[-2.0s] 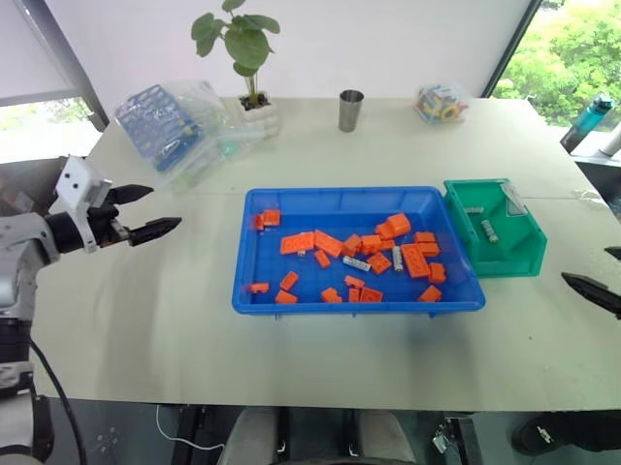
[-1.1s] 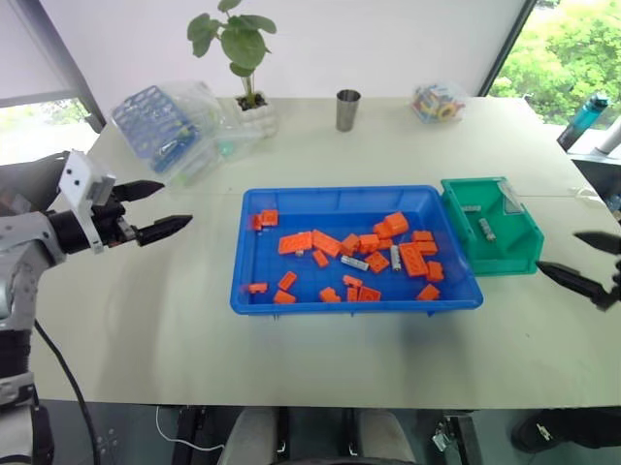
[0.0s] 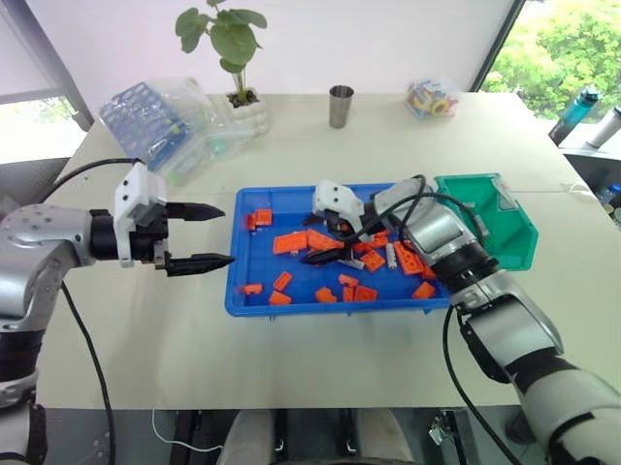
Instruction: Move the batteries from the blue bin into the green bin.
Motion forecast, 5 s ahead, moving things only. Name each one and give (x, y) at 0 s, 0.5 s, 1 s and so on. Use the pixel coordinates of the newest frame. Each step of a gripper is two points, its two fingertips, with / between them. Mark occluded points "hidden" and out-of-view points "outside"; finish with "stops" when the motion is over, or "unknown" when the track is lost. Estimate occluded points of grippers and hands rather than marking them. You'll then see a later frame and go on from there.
grey battery: (294, 243) (294, 243) (298, 243) (291, 244) (291, 244) (315, 230) (376, 194) (454, 182) (470, 210) hidden (475, 216)
long orange brick: (290, 242) (290, 241) (313, 216) (345, 222) hidden hidden hidden (350, 223) stops
left gripper: (226, 213)/(236, 259) (228, 211)/(238, 258) (241, 215)/(251, 261) (245, 233)/(250, 282) (248, 229)/(255, 277) (252, 225)/(261, 274) (256, 224)/(265, 274) (264, 223)/(273, 272) (272, 220)/(278, 269) stops
right gripper: (302, 223)/(300, 261) (299, 227)/(296, 251) (324, 204)/(319, 222) (335, 188)/(324, 225) (303, 216)/(296, 254) (313, 213)/(304, 249) (379, 180)/(362, 210) (464, 171)/(440, 194) (489, 174)/(457, 205) (387, 212)/(367, 249) (363, 244)/(342, 274)

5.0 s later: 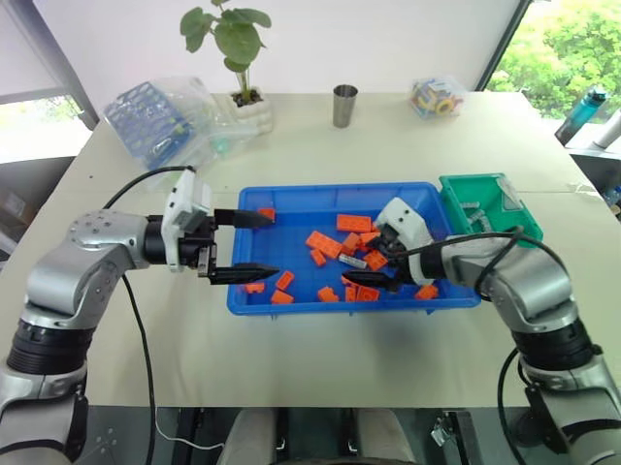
grey battery: (352, 262) (352, 262) (353, 261) (354, 254) (458, 204) (482, 237) hidden (483, 237) hidden (483, 237) hidden
left gripper: (274, 222)/(280, 270) (273, 217)/(279, 266) (273, 215)/(279, 265) (274, 214)/(280, 264) (279, 213)/(286, 263) stops
right gripper: (363, 244)/(342, 274) (361, 244)/(339, 274) (358, 251)/(345, 268) (356, 249)/(348, 258) (464, 181)/(447, 195) (463, 202)/(435, 225) (406, 235)/(385, 257) (397, 240)/(376, 261) (408, 235)/(392, 265) (396, 247)/(384, 281) (394, 246)/(379, 276)

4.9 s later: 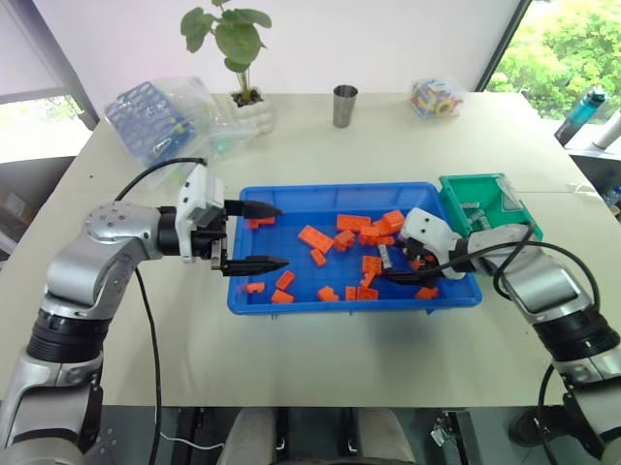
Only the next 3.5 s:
grey battery: (384, 257) (379, 258) (373, 255) (376, 250) (376, 251) (375, 253) (404, 224) (468, 226)
square orange brick: (372, 264) (366, 264) (351, 270) stops
right gripper: (397, 245)/(381, 276) (384, 248)/(369, 277) (382, 253)/(376, 262) (409, 210)/(404, 216) (401, 234)/(388, 251) (385, 246)/(371, 265) (408, 221)/(400, 231) (483, 189)/(457, 213)

